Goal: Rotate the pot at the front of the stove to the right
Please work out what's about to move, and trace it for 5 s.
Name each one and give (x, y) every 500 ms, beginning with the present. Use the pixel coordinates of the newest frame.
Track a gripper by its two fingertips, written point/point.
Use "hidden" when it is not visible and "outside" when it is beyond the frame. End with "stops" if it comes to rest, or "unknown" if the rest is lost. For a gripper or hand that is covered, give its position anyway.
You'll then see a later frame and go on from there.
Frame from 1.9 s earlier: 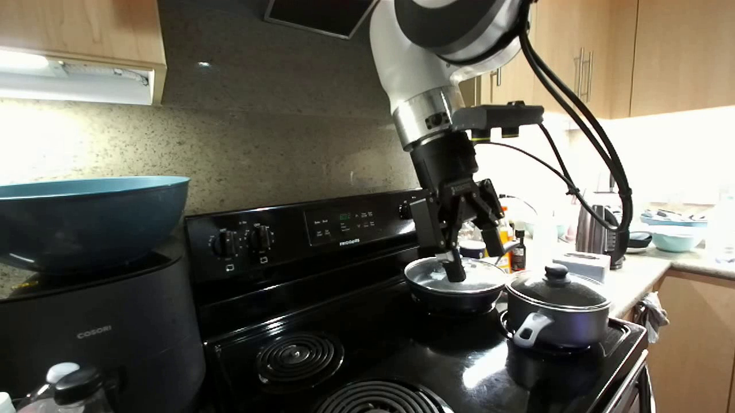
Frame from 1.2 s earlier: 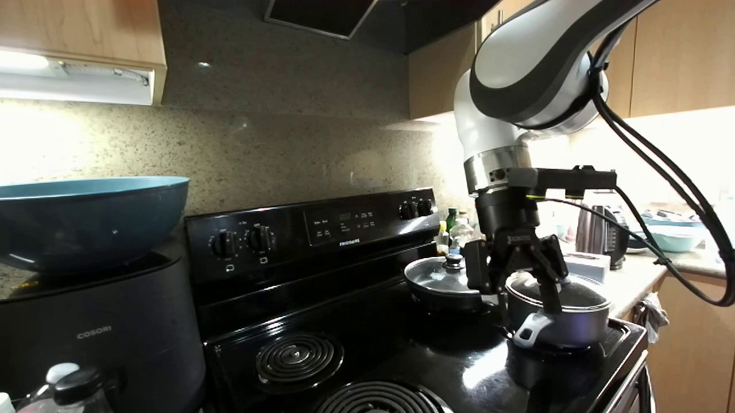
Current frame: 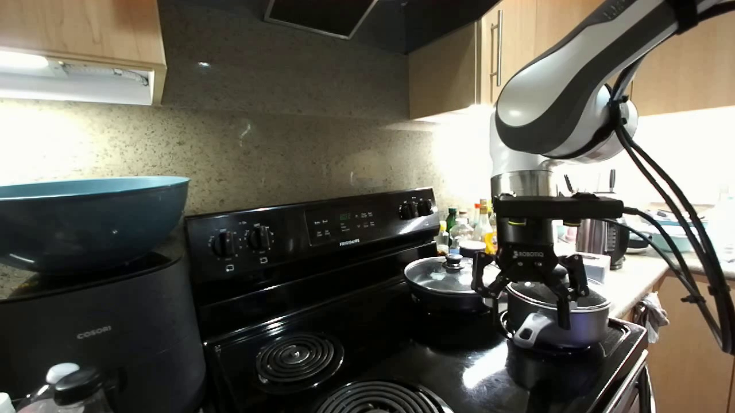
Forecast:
purple saucepan with glass lid: (557, 310) (557, 310) (557, 310) (557, 310) (557, 311) (559, 314) (563, 314) stops
gripper: (563, 329)/(498, 326) (559, 321)/(496, 314) (576, 326)/(514, 315) (571, 336)/(515, 322) (584, 350)/(540, 342) (629, 365)/(583, 358) (652, 358)/(595, 348) (664, 350)/(597, 340) (634, 347)/(594, 341) (609, 342)/(581, 341) (612, 335)/(556, 334)

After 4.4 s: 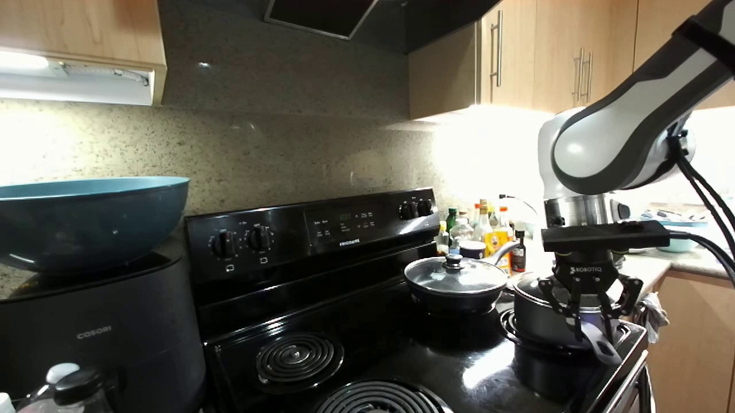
purple saucepan with glass lid: (567, 313) (567, 313) (566, 313) (565, 313) (555, 314) (544, 314) stops
gripper: (608, 342)/(583, 340) (612, 337)/(561, 336) (614, 335)/(553, 333) (597, 346)/(558, 342) (585, 347)/(575, 347) (571, 351)/(571, 351) (587, 355)/(587, 355) (591, 355)/(583, 359) (584, 342)/(549, 353) (572, 323)/(514, 336) (572, 328)/(513, 334)

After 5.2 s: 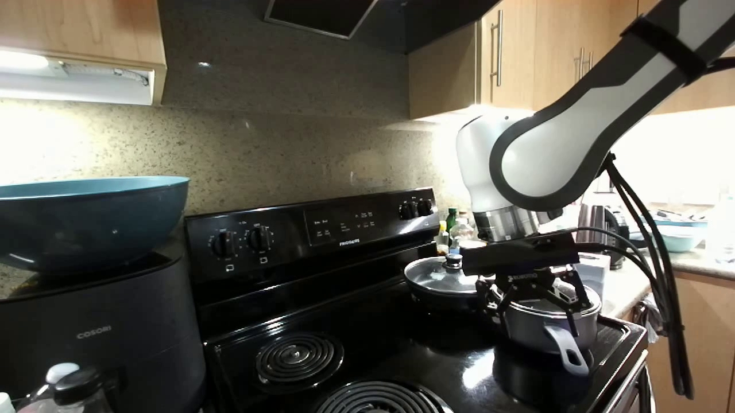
gripper: (572, 333)/(511, 335) (586, 354)/(523, 349) (609, 368)/(544, 358) (635, 388)/(565, 373) (654, 397)/(584, 378) (646, 384)/(584, 366) (645, 382)/(583, 365) (619, 364)/(554, 351) (600, 345)/(538, 341) (575, 336)/(517, 335) (563, 335)/(506, 334)

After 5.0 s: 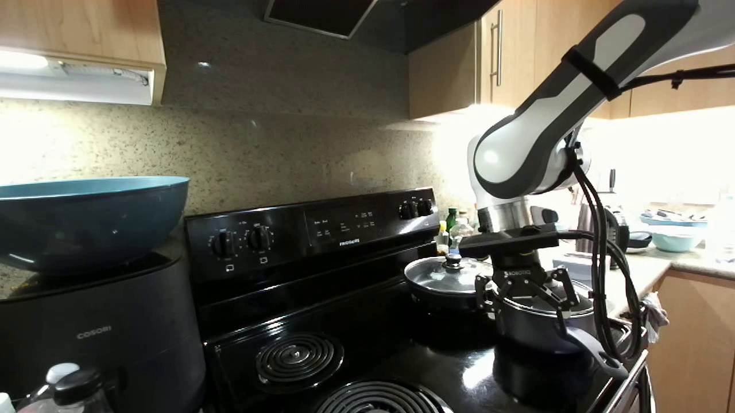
gripper: (563, 335)/(506, 334) (566, 346)/(510, 346) (585, 351)/(529, 351) (620, 362)/(558, 360) (629, 361)/(565, 357) (632, 355)/(565, 350) (642, 344)/(569, 338) (645, 347)/(573, 339) (650, 354)/(582, 344) (669, 362)/(600, 349) (669, 361)/(599, 348)

